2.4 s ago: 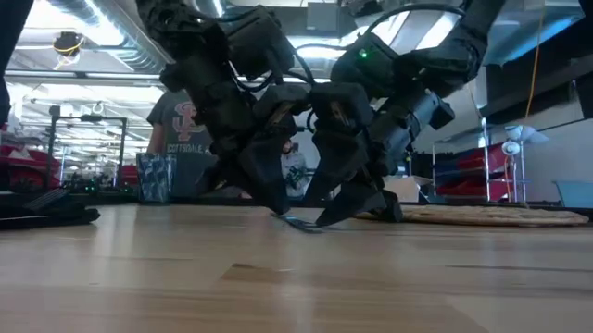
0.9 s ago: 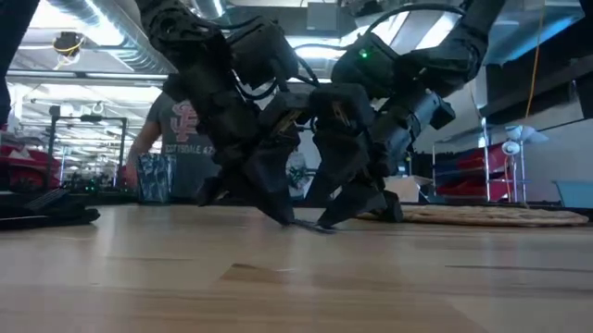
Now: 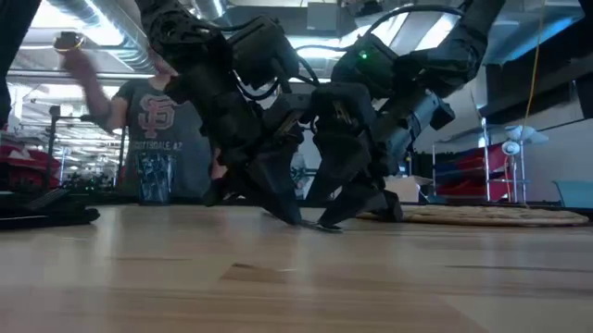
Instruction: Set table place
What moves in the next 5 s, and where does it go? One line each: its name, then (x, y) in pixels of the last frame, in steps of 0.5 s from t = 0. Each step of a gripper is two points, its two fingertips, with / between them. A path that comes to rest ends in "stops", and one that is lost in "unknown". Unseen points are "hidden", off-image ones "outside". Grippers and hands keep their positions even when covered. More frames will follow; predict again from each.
iridescent metal knife: (306, 223) (306, 223) (306, 223) (310, 223) (313, 221) (313, 221) (301, 220) (301, 219) (317, 217) (320, 199) (329, 178)
left gripper: (297, 225)/(292, 223) (300, 225)/(294, 223) (301, 225)/(295, 223) (306, 226)/(299, 224) (308, 226)/(301, 224) (308, 226)/(302, 224) (315, 183)/(309, 182) (314, 143)/(310, 142) (311, 105)/(306, 105) (304, 90)/(299, 90) (301, 87)/(297, 87)
right gripper: (306, 205)/(320, 225) (306, 205)/(320, 225) (307, 205)/(320, 225) (308, 205)/(323, 223) (309, 208)/(322, 221) (312, 217)/(317, 222) (312, 220)/(316, 224) (313, 220)/(317, 224) (332, 217)/(336, 220) (335, 189)/(340, 192) (345, 162)/(350, 165)

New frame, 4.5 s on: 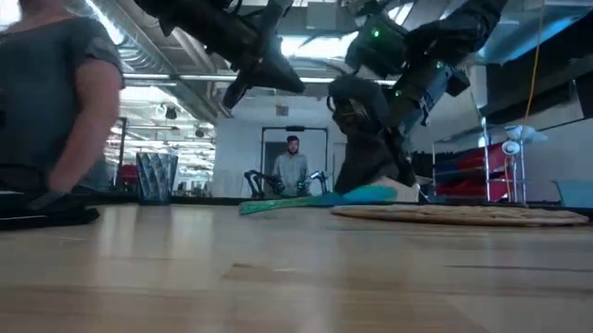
iridescent metal knife: (320, 200) (328, 179) (362, 181) (397, 173) (427, 161) (435, 173) (443, 194) (447, 201) (449, 204) (450, 207) (457, 205)
left gripper: (304, 91)/(299, 91) (302, 87)/(297, 87) (301, 86)/(296, 86) (301, 86)/(296, 86) (302, 87)/(297, 87) (289, 102)/(285, 102) (277, 115)/(272, 115) (273, 119)/(269, 119) (272, 120)/(267, 119) (269, 122)/(264, 121) (268, 123)/(263, 122)
right gripper: (335, 191)/(339, 193) (345, 164)/(350, 166) (375, 165)/(380, 167) (414, 154)/(418, 156) (445, 134)/(449, 135) (444, 155)/(449, 156) (434, 191)/(439, 191) (432, 200)/(437, 200) (431, 203)/(437, 204) (429, 207)/(435, 208) (439, 203)/(444, 204)

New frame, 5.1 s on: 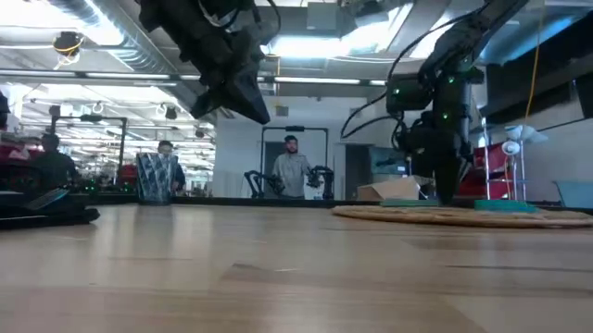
iridescent metal knife: (459, 204) (476, 195) (474, 206) (474, 206) (473, 207) (473, 207) (474, 208) (476, 208) (478, 209) (459, 209) (435, 209)
round woven placemat: (463, 216) (464, 216) (464, 216) (465, 217) (467, 219) (466, 219) (468, 220) (470, 221) (473, 222) (459, 222) (443, 223)
left gripper: (268, 123)/(263, 122) (268, 123)/(263, 122) (265, 127)/(260, 126) (260, 135)/(256, 135) (274, 144)/(269, 144) (303, 165)/(298, 164) (328, 193)/(324, 191) (347, 210)/(342, 208) (355, 212)/(350, 210) (356, 191)/(350, 189) (324, 153)/(319, 153)
right gripper: (441, 203)/(447, 203) (458, 194)/(462, 195) (430, 191)/(435, 192) (395, 196)/(400, 196) (405, 196)/(411, 196) (389, 130)/(393, 131) (409, 125)/(414, 126) (422, 140)/(427, 142) (422, 186)/(428, 187) (396, 204)/(402, 205) (365, 197)/(371, 198)

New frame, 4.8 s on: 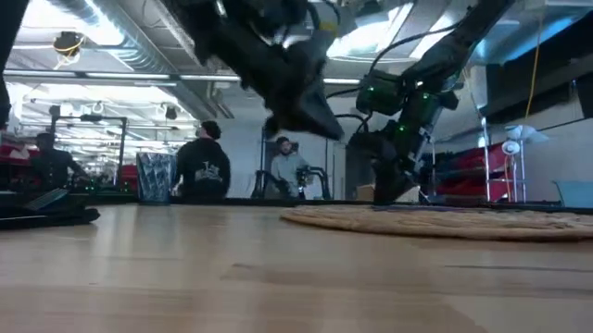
iridescent metal knife: (440, 209) (426, 209) (426, 209) (425, 210) (421, 211) (410, 211) (393, 210) (383, 210) stops
round woven placemat: (446, 223) (439, 224) (439, 224) (442, 228) (440, 229) (430, 229) (413, 228) (402, 228) stops
left gripper: (342, 138)/(337, 138) (296, 176)/(292, 175) (299, 207)/(295, 205) (283, 212)/(278, 210) (286, 181)/(281, 180) (290, 160)/(285, 159) (280, 172)/(275, 171) (276, 190)/(271, 189) (283, 199)/(278, 198) (292, 191)/(287, 190) (282, 206)/(277, 205)
right gripper: (375, 204)/(382, 205) (350, 187)/(355, 188) (356, 148)/(360, 149) (391, 163)/(395, 164) (417, 189)/(421, 190) (415, 205)/(421, 206) (382, 188)/(388, 189) (371, 165)/(377, 166) (423, 162)/(429, 163) (453, 196)/(459, 197) (458, 213)/(464, 214)

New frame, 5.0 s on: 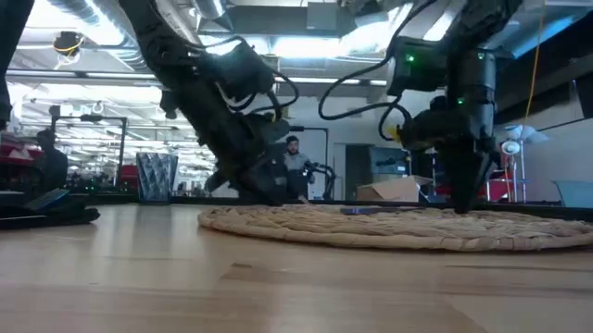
iridescent metal knife: (378, 210) (382, 209) (389, 209) (392, 209) (392, 209) (394, 209) (402, 209) (418, 210) (433, 211) (444, 212) (450, 213)
right gripper: (458, 213)/(464, 214) (431, 210)/(437, 211) (410, 201)/(416, 202) (388, 187)/(397, 191) (379, 191)/(393, 196) (380, 204)/(396, 207) (386, 209)/(404, 209) (404, 209)/(418, 210) (420, 208)/(429, 210) (428, 203)/(438, 205) (426, 184)/(434, 186)

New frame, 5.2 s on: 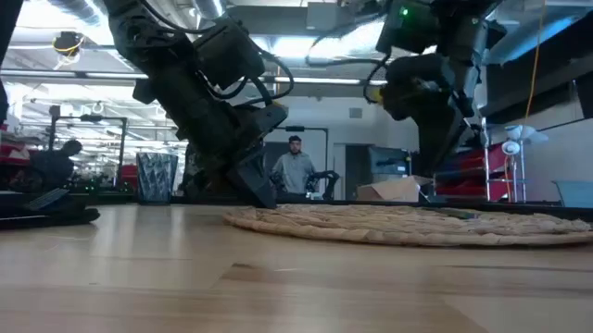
iridescent metal knife: (450, 213) (450, 213) (452, 213) (454, 213) (465, 214) (467, 214) (467, 214) (467, 214) (470, 214) stops
right gripper: (423, 174)/(429, 175) (432, 190)/(438, 190) (442, 206)/(448, 207) (443, 210)/(450, 211) (452, 213)/(459, 214) (451, 215)/(458, 216) (451, 215)/(458, 216) (451, 213)/(458, 214) (434, 199)/(440, 200) (423, 191)/(430, 191) outside

